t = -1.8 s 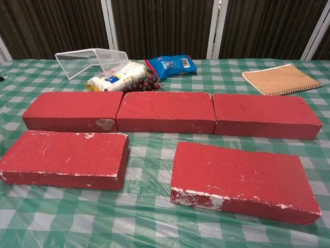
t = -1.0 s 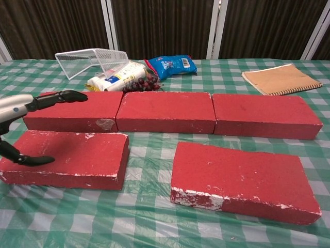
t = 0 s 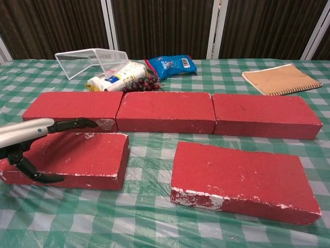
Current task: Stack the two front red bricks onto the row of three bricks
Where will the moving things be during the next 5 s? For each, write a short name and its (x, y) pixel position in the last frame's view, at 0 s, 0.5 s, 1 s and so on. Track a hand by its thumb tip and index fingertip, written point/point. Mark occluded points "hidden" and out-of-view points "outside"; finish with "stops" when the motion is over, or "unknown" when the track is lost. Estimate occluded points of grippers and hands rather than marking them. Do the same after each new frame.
red brick with lightly chipped edges: (64, 160) (63, 159) (61, 156) (80, 110) (104, 89) (111, 93) (112, 96) stops
left robot hand: (64, 179)/(98, 126) (63, 181)/(96, 129) (61, 178)/(96, 125) (81, 130)/(111, 78) (108, 104)/(131, 61) (116, 107)/(137, 67) (117, 110)/(138, 71) (116, 111)/(138, 73) (116, 111)/(138, 73) (115, 111)/(138, 71) (61, 122)/(85, 74)

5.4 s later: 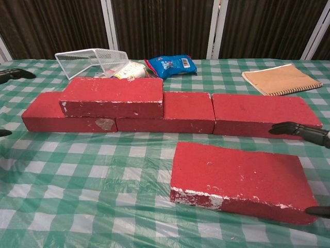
red brick with large white patch: (243, 182) (243, 182) (244, 179) (248, 147) (242, 90) (229, 80) (223, 89) (220, 94) (218, 96) stops
left robot hand: (12, 133)/(36, 77) (0, 135)/(21, 81) (0, 136)/(21, 82) (0, 139)/(22, 86) (0, 141)/(24, 90) (1, 140)/(25, 89) (2, 142)/(26, 92) (4, 145)/(29, 95) (7, 146)/(31, 97) (7, 145)/(31, 95) (6, 144)/(31, 93)
right robot hand: (305, 210)/(269, 132) (260, 211)/(233, 143) (241, 206)/(218, 141) (244, 172)/(220, 112) (241, 110)/(215, 60) (228, 95)/(206, 55) (223, 103)/(202, 67) (220, 108)/(199, 72) (219, 110)/(198, 72) (220, 111)/(199, 73) (237, 106)/(216, 63)

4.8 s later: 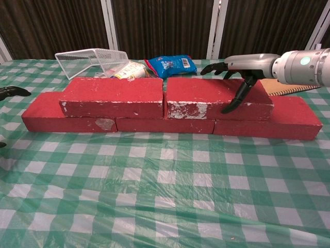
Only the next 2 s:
right robot hand: (221, 112)/(201, 73) (261, 97)/(240, 48) (308, 119)/(286, 72) (288, 125)/(267, 80) (278, 127)/(258, 83)

